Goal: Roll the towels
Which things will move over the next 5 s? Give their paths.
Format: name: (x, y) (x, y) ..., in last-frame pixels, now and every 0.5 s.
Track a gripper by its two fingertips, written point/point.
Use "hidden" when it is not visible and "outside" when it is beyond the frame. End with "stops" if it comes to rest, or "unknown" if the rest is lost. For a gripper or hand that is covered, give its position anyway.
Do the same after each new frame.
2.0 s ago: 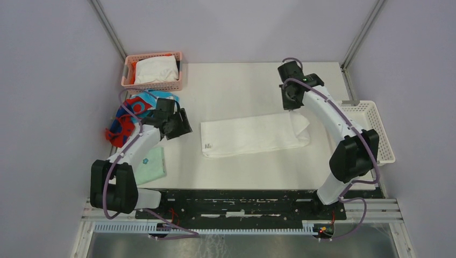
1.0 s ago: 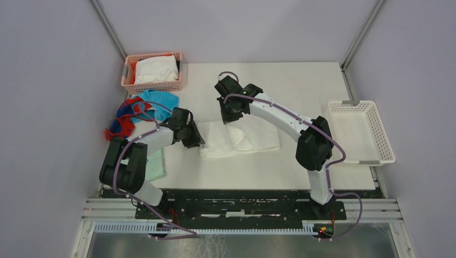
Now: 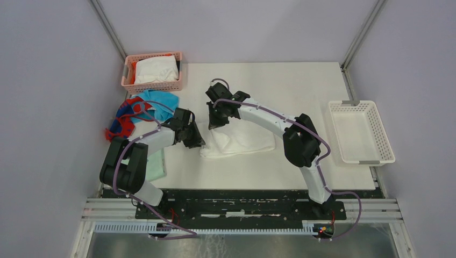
white towel: (237, 137) (237, 137) (236, 136) (236, 136) (237, 136) (238, 137) (231, 133) (222, 129) stops
robot's left gripper: (202, 145)/(205, 143) (201, 145)/(204, 143) (187, 144)/(195, 141) (203, 138)/(210, 135) (202, 153)/(206, 150) (204, 130)/(211, 125) (205, 133)/(211, 129) (209, 103)/(219, 100) (207, 108)/(219, 107) (215, 150)/(221, 150) (223, 149)/(231, 150)
robot's right gripper: (210, 127)/(210, 127) (207, 130)/(210, 130) (223, 133)/(231, 132) (252, 136)/(257, 138) (269, 141)/(273, 143) (267, 113)/(271, 115) (266, 121)/(269, 124) (247, 147)/(251, 148) (246, 134)/(249, 135) (250, 140)/(252, 140) (253, 137)/(256, 138)

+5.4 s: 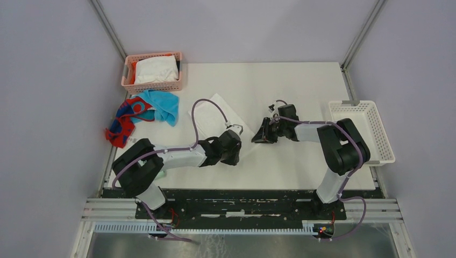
robot's left gripper: (234, 158)/(238, 159) (229, 156)/(238, 161) (236, 158)/(244, 166) (236, 156)/(242, 162) (239, 160)/(239, 160) (241, 156)/(241, 156) (243, 156)/(243, 156) (243, 157)/(246, 158) (244, 155)/(253, 162) (247, 153)/(253, 159) (250, 156)/(250, 156)
robot's right gripper: (253, 140)/(255, 141) (255, 141)/(260, 142) (263, 141)/(271, 142) (265, 141)/(274, 142) (265, 141)/(273, 142) (260, 142)/(269, 146) (254, 140)/(262, 145) (262, 143)/(262, 143) (264, 143)/(264, 143) (265, 143)/(265, 143) (262, 139)/(264, 140)

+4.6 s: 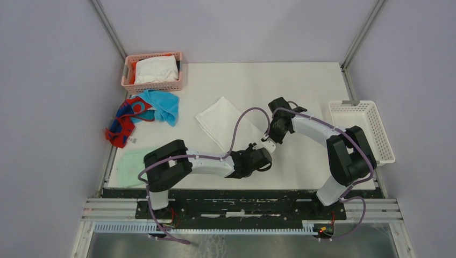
robot's left gripper: (248, 155)/(250, 157) (249, 154)/(249, 154) (245, 150)/(245, 150) (245, 150)/(245, 150) (244, 150)/(244, 150) (240, 149)/(243, 149) (249, 150)/(256, 153) (241, 152)/(244, 153) (236, 154)/(243, 156) (251, 151)/(259, 158) (246, 152)/(251, 159)
robot's right gripper: (265, 143)/(265, 143) (259, 135)/(264, 138) (261, 137)/(267, 141) (254, 137)/(259, 141) (251, 133)/(256, 137) (254, 135)/(256, 136) (257, 137)/(259, 138) (258, 138)/(261, 140) stops

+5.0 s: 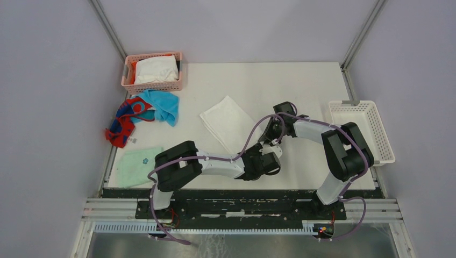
robot's left gripper: (246, 152)/(251, 159) (246, 149)/(251, 156) (248, 152)/(249, 153) (252, 153)/(253, 153) (246, 153)/(246, 153) (244, 152)/(245, 151) (244, 152)/(244, 151) (243, 151)/(243, 151) (240, 151)/(243, 150) (246, 148)/(255, 153) (246, 153)/(251, 156)
robot's right gripper: (260, 140)/(263, 142) (260, 140)/(263, 142) (260, 138)/(264, 141) (260, 129)/(269, 135) (261, 132)/(271, 139) (255, 135)/(263, 142) (253, 133)/(261, 139) (258, 138)/(264, 141) (262, 139)/(262, 139) (265, 140)/(265, 140) (266, 141)/(266, 141)

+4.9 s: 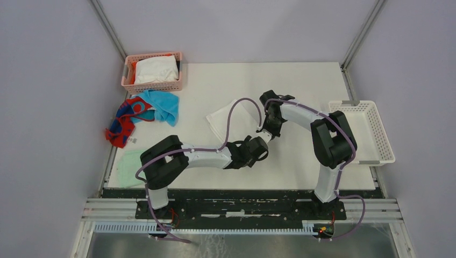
robot's left gripper: (246, 152)/(252, 157) (248, 152)/(248, 152) (246, 149)/(246, 149) (248, 149)/(248, 148) (248, 148)/(249, 148) (240, 149)/(248, 149) (252, 146)/(263, 154) (250, 149)/(258, 157) (251, 149)/(253, 150) (248, 147)/(250, 146) (249, 146)/(250, 146)
robot's right gripper: (266, 141)/(266, 141) (262, 137)/(266, 139) (259, 131)/(268, 136) (254, 131)/(261, 138) (258, 133)/(259, 135) (263, 133)/(263, 134) (265, 140)/(265, 140) (265, 140)/(265, 140) (259, 133)/(262, 135) (258, 127)/(267, 134) (254, 126)/(262, 135)

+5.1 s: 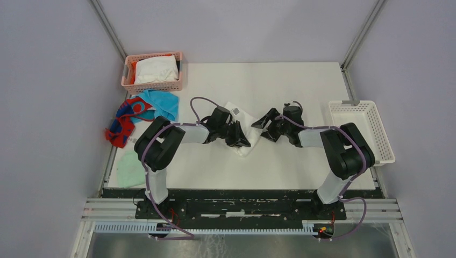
robot's left gripper: (249, 146)/(250, 146) (249, 147)/(250, 146) (239, 149)/(247, 149) (250, 147)/(260, 154) (250, 149)/(254, 152) (245, 145)/(247, 145) (244, 144)/(245, 143) (245, 145)/(245, 144) (244, 145)/(245, 144) (241, 147)/(251, 147) (251, 145)/(261, 152)
robot's right gripper: (253, 125)/(261, 134) (256, 130)/(260, 133) (259, 134)/(262, 135) (260, 135)/(263, 136) (259, 135)/(262, 137) (256, 127)/(265, 134) (252, 123)/(262, 131) (245, 122)/(254, 130) (253, 128)/(257, 130) (259, 132)/(261, 133) (260, 134)/(262, 135)

